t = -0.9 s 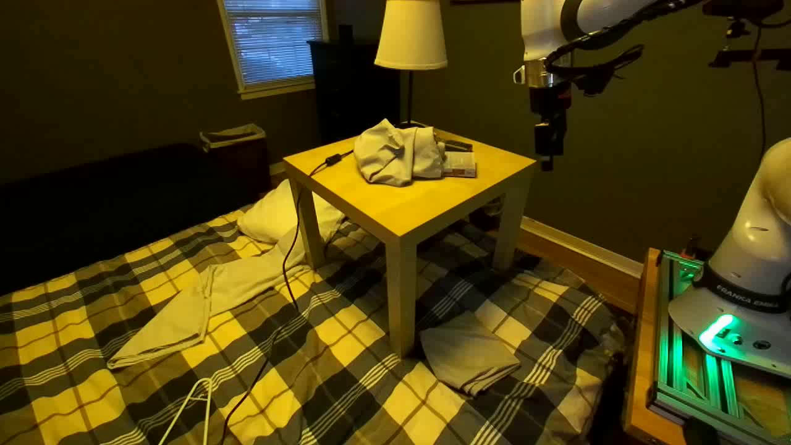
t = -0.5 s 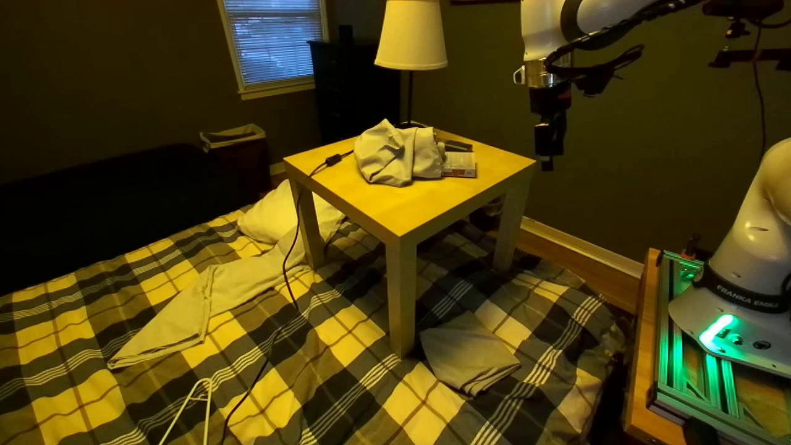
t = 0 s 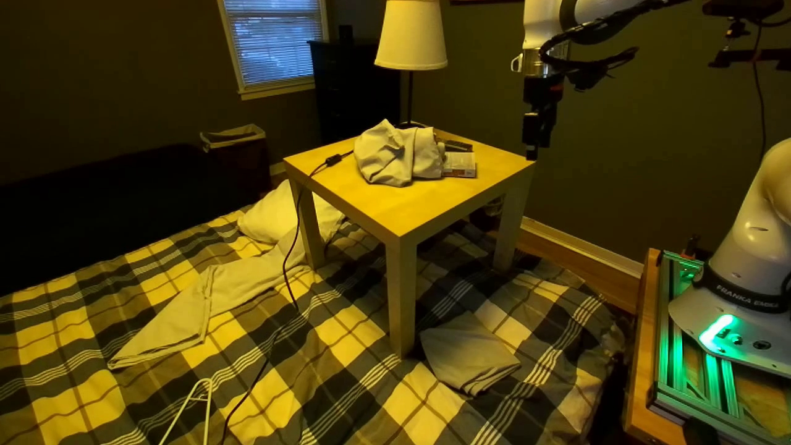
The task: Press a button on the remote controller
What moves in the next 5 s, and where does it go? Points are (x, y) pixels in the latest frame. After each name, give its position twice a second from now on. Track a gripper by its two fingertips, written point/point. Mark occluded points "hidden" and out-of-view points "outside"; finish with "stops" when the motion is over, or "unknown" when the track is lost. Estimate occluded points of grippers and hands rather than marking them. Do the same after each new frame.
gripper: (544, 146)/(532, 159) (515, 117)/(504, 123) (486, 119)/(483, 121) (469, 123)/(468, 123) (461, 127)/(461, 127) (458, 133)/(458, 133) (458, 137)/(458, 137) stops

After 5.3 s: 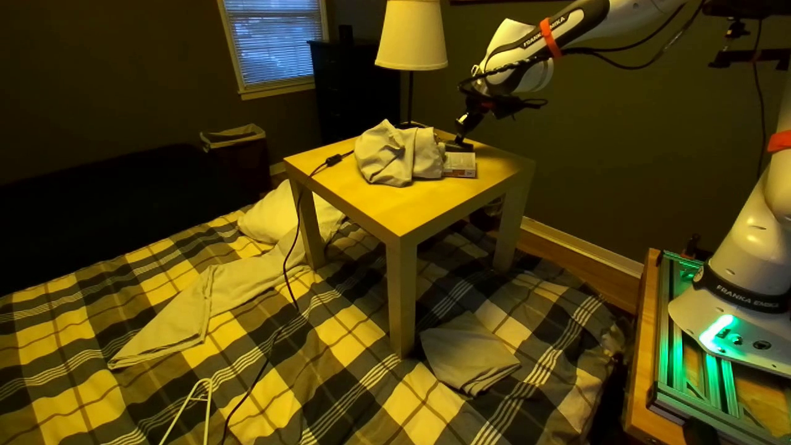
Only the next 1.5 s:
gripper: (458, 142)/(458, 142) (465, 133)/(465, 133) (481, 128)/(480, 129) (499, 114)/(487, 115)

